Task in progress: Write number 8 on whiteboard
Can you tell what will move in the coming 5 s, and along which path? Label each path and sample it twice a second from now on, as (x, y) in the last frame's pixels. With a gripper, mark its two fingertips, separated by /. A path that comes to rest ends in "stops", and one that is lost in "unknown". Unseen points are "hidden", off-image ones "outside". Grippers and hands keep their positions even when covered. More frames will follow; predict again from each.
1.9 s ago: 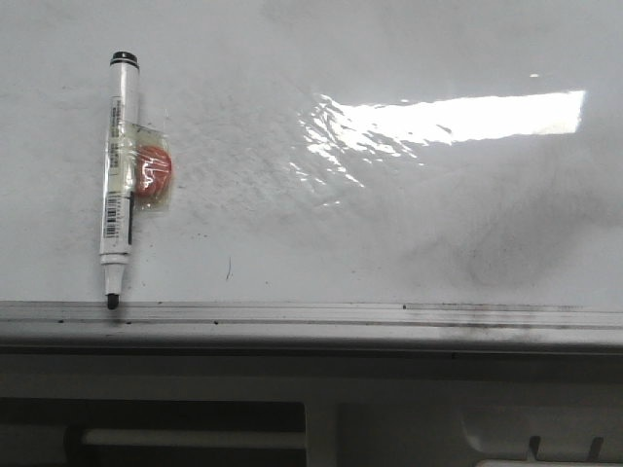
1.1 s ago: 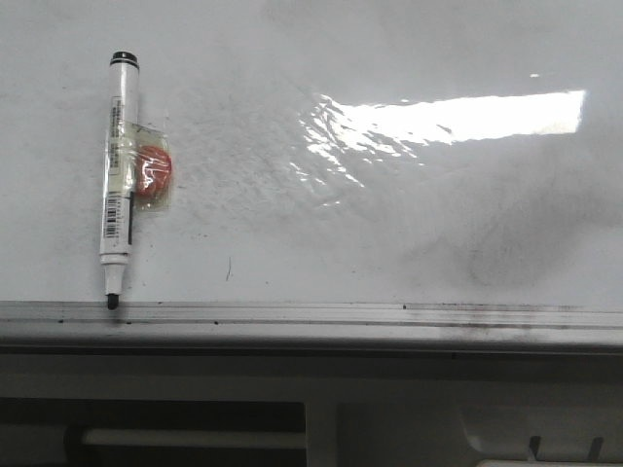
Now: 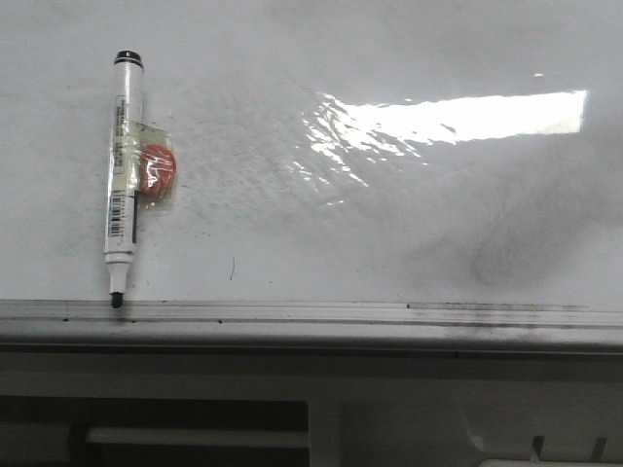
white marker with taped red magnet: (123, 177) (123, 177) (133, 177) (202, 64) (226, 61) (249, 58) (374, 105) hidden hidden (496, 6) (534, 14)
left black gripper: outside (110, 204)/(55, 226) (156, 253)/(111, 156) (226, 204)/(161, 190) (249, 219)/(181, 202) (272, 233)/(201, 214) (304, 125)/(248, 132) outside outside outside outside

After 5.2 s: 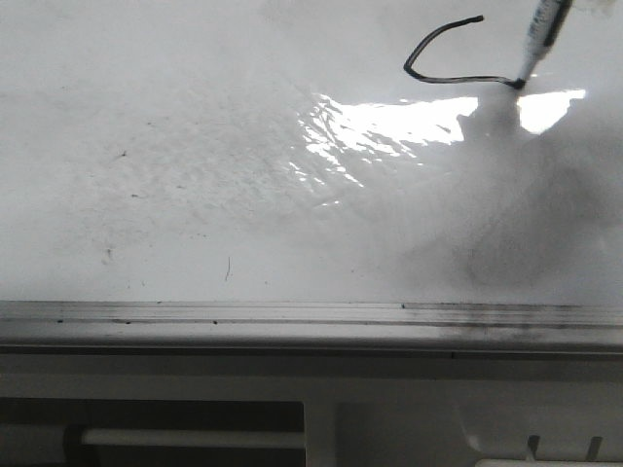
white marker with taped red magnet: (549, 18) (528, 34) (503, 8) (490, 11) (478, 14) (371, 18) (291, 19) (268, 22) (280, 29) (230, 87) (224, 150)
left black gripper: outside outside outside outside (101, 131)/(49, 131) (240, 121)/(185, 124) (332, 78)/(262, 83) (344, 79)/(266, 82) (358, 151)/(277, 146) (304, 258)/(219, 238) (285, 291)/(207, 254)

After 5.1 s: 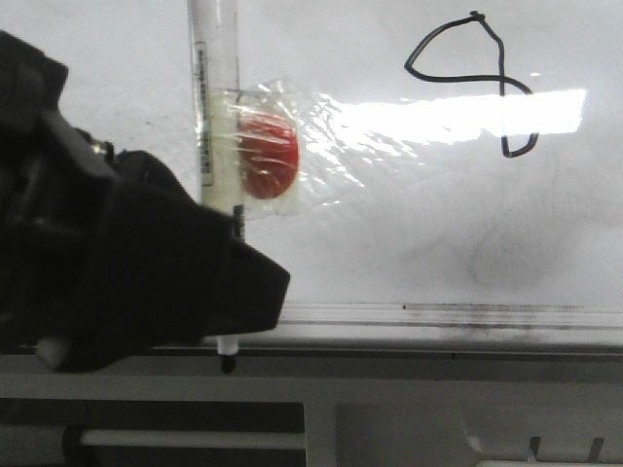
white marker with taped red magnet: (223, 163) (217, 118) (214, 91) (218, 101) (232, 125) stops
left black gripper: (281, 298)/(204, 258) (267, 217)/(295, 129) (259, 175)/(297, 79) (270, 154)/(289, 46) (293, 134)/(289, 18) (63, 22)/(39, 5) outside outside outside outside outside

